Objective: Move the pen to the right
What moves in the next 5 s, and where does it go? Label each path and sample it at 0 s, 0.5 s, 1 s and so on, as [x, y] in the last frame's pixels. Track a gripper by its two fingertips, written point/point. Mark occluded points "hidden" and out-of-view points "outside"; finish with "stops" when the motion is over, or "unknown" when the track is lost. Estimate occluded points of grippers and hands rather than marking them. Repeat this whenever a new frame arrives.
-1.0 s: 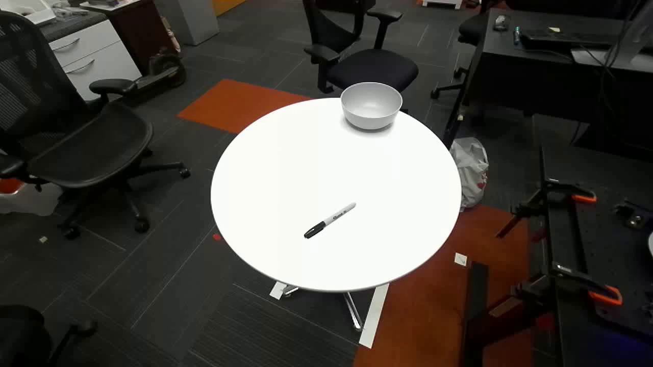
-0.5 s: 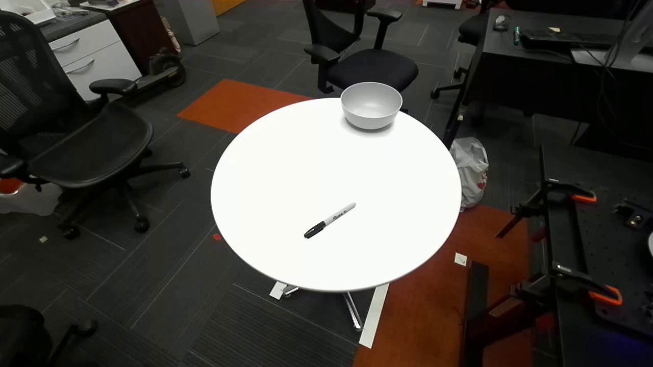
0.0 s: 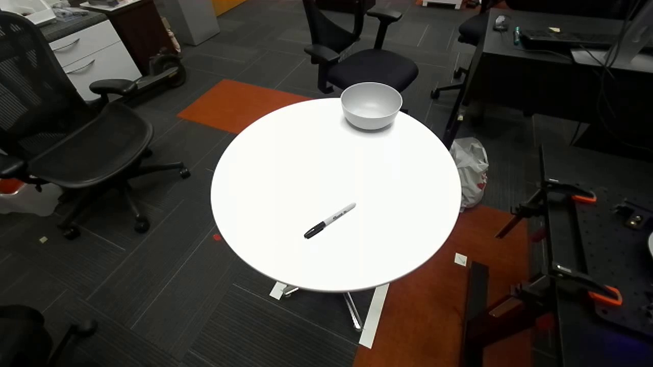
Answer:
marker pen with black cap: [330, 220] [330, 220] [330, 220] [330, 220] [330, 220] [330, 220] [330, 220] [330, 220] [328, 219] [321, 209] [326, 202]
gripper: outside [416, 49]/[453, 84] [355, 113]/[385, 145] [355, 113]/[384, 145] [343, 138]/[377, 170] [320, 175]/[352, 204] [310, 185]/[340, 211] [305, 198]/[332, 223] [306, 206]/[329, 227] [307, 209]/[314, 217] [312, 209]/[315, 213]

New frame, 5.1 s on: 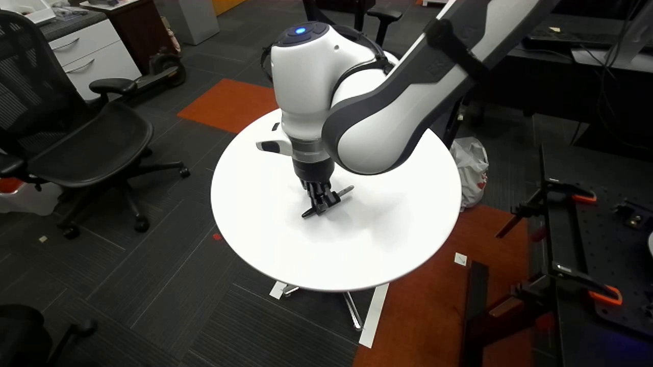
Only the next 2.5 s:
marker pen with black cap: [328, 202] [376, 189] [412, 172] [414, 160] [403, 165] [403, 165]
gripper: [316, 207]/[319, 211] [364, 193]/[367, 198] [400, 175]/[403, 179] [403, 161]/[407, 167] [398, 151]/[412, 171] [396, 144]/[415, 170]

